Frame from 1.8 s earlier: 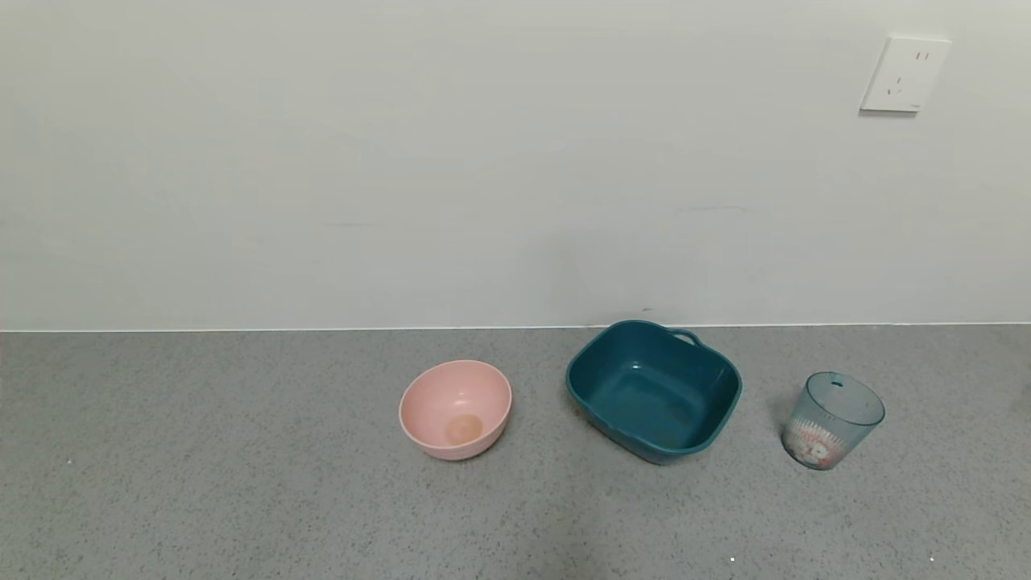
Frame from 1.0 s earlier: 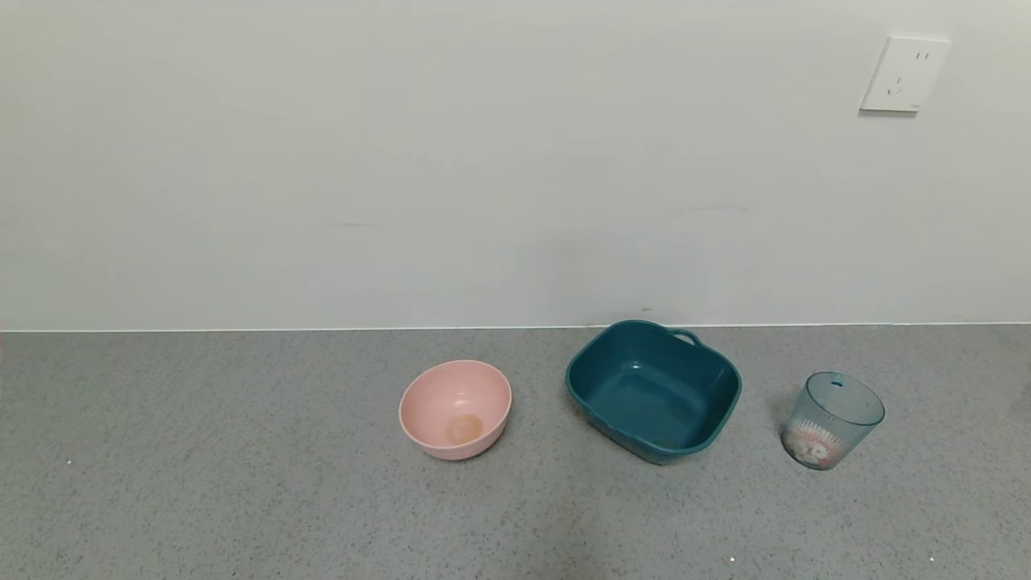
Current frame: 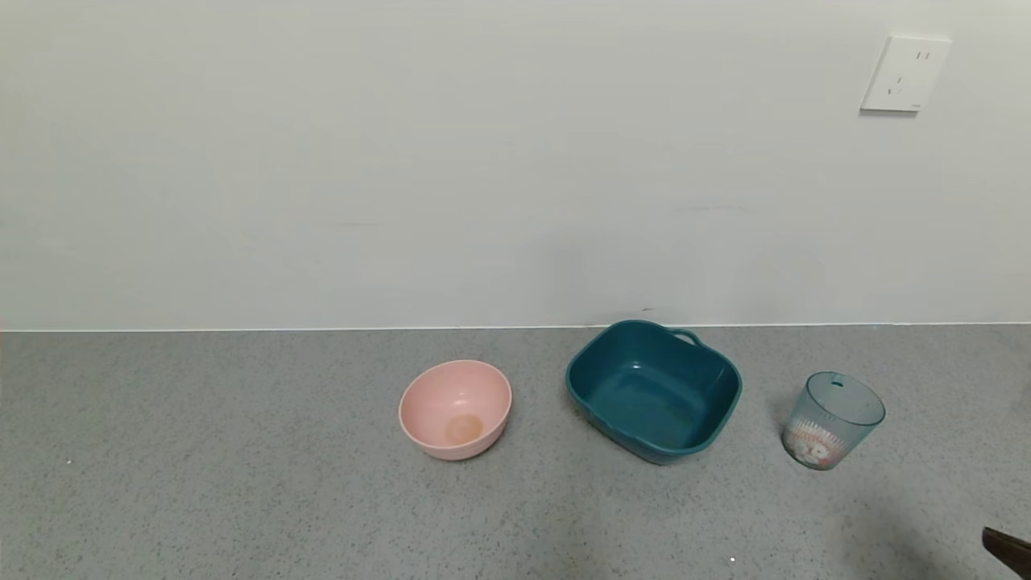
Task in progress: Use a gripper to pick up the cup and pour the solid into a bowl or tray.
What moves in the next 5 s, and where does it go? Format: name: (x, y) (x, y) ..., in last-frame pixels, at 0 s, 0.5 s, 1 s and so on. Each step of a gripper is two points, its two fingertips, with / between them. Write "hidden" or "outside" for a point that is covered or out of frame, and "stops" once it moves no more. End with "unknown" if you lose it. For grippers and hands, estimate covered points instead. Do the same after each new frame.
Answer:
robot's right gripper: (995, 537)/outside (902, 507)/(996, 507) (845, 489)/(925, 490) (820, 486)/(896, 485) (806, 472)/(877, 471) (812, 454)/(883, 454) (808, 434)/(877, 434) (799, 428)/(867, 428) (804, 428)/(859, 428) stops

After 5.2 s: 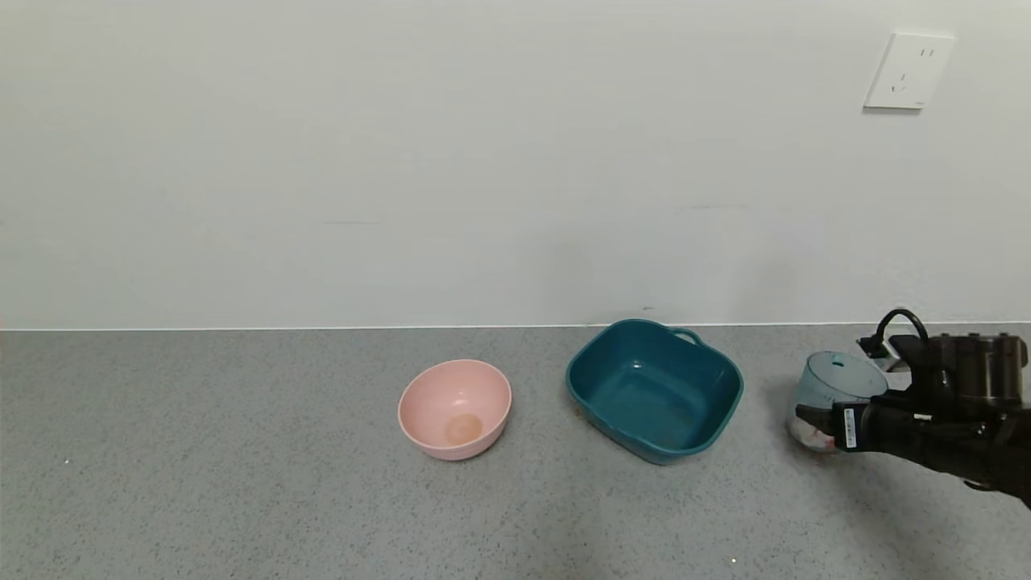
translucent blue cup: (838, 401) (843, 345) (828, 317) (807, 297) (792, 281) (777, 271) (759, 275) (741, 277) (730, 275) (728, 272) (719, 262)
white and orange tablets: (820, 429) (829, 378) (825, 346) (816, 320) (809, 299) (800, 285) (785, 285) (768, 284) (754, 282) (745, 286) (704, 329)
robot's right gripper: (805, 411)/(858, 409) (814, 354)/(870, 351) (823, 314)/(879, 292) (806, 308)/(854, 270) (788, 312)/(819, 262) (786, 297)/(801, 241) (777, 295)/(774, 239) (772, 296)/(754, 242) (761, 286)/(732, 237) (769, 286)/(732, 239) (762, 278)/(717, 239)

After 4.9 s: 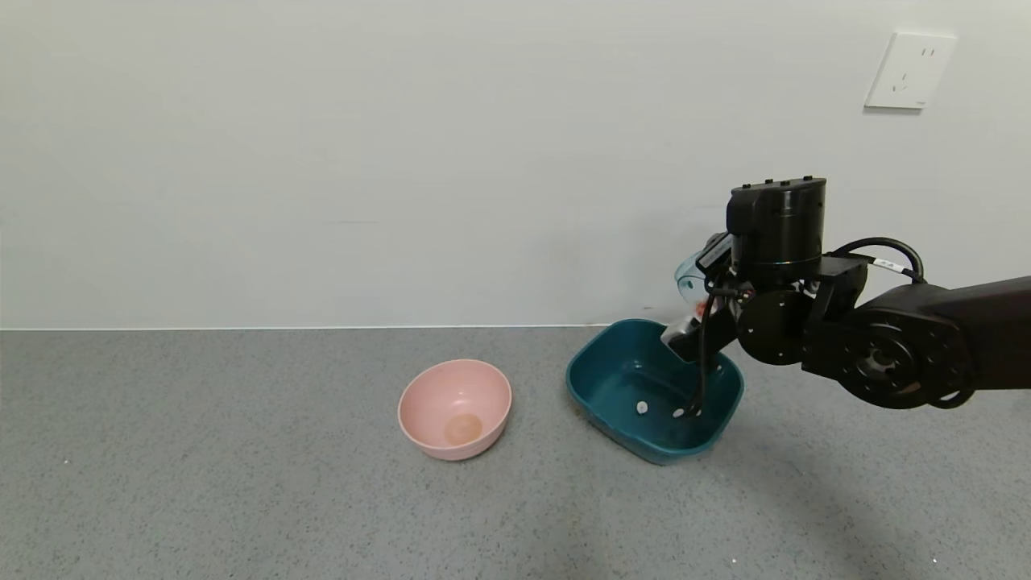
translucent blue cup: (722, 267) (713, 246) (712, 238) (730, 235) (764, 253) (811, 288) (858, 309) (877, 334) (871, 362) (857, 385) (843, 408)
white and orange tablets: (719, 303) (664, 401) (652, 416) stops
robot's right gripper: (763, 282)/(720, 240) (754, 262)/(706, 226) (751, 251)/(701, 220) (763, 244)/(713, 209) (789, 273)/(758, 223) (830, 316)/(833, 256) (863, 348)/(901, 292) (866, 371)/(931, 332) (839, 389)/(912, 369) (810, 398)/(881, 386) (806, 424)/(875, 415)

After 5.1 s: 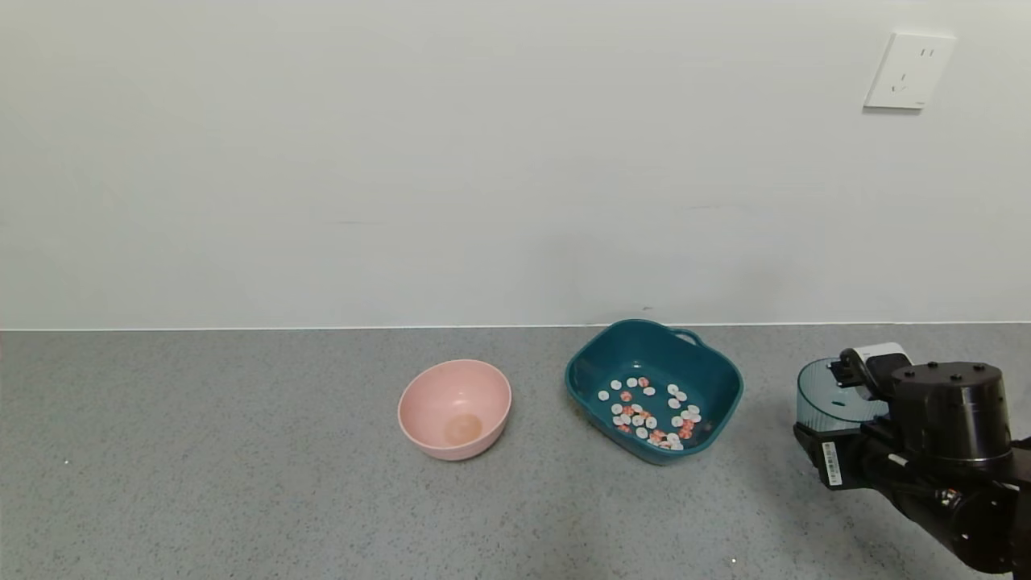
translucent blue cup: (841, 411) (836, 425) (828, 442) (826, 450) (826, 451) stops
robot's right gripper: (806, 427)/(875, 419) (801, 439)/(867, 433) (797, 458)/(861, 451) (797, 464)/(861, 458) (796, 466)/(860, 459) (793, 468)/(864, 460) (789, 466)/(868, 457) (792, 461)/(877, 453) (822, 464)/(916, 452) (859, 477)/(964, 467) (908, 493)/(1024, 488)

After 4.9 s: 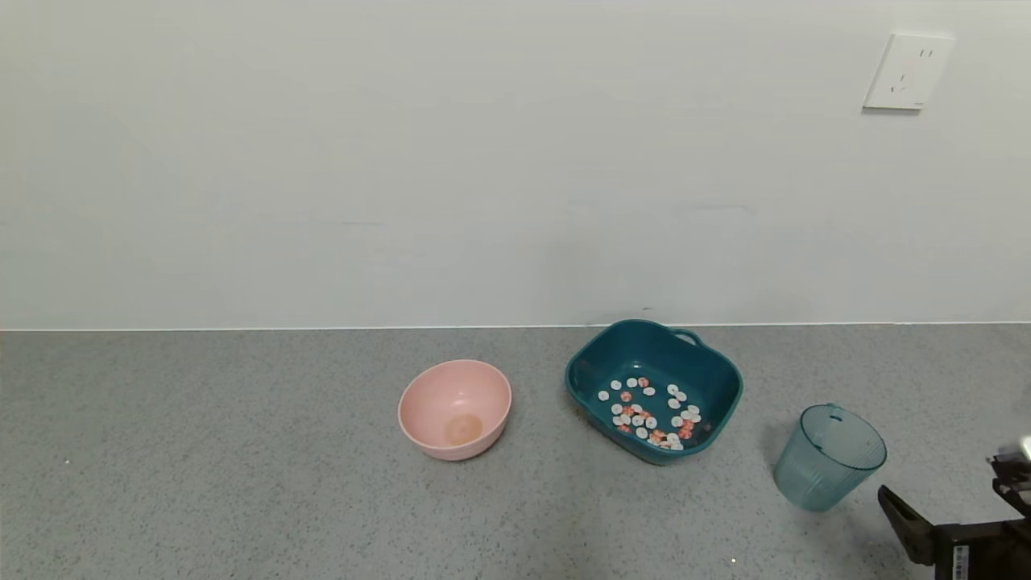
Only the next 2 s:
robot's right gripper: (892, 491)/(1005, 484) (964, 536)/outside outside outside outside

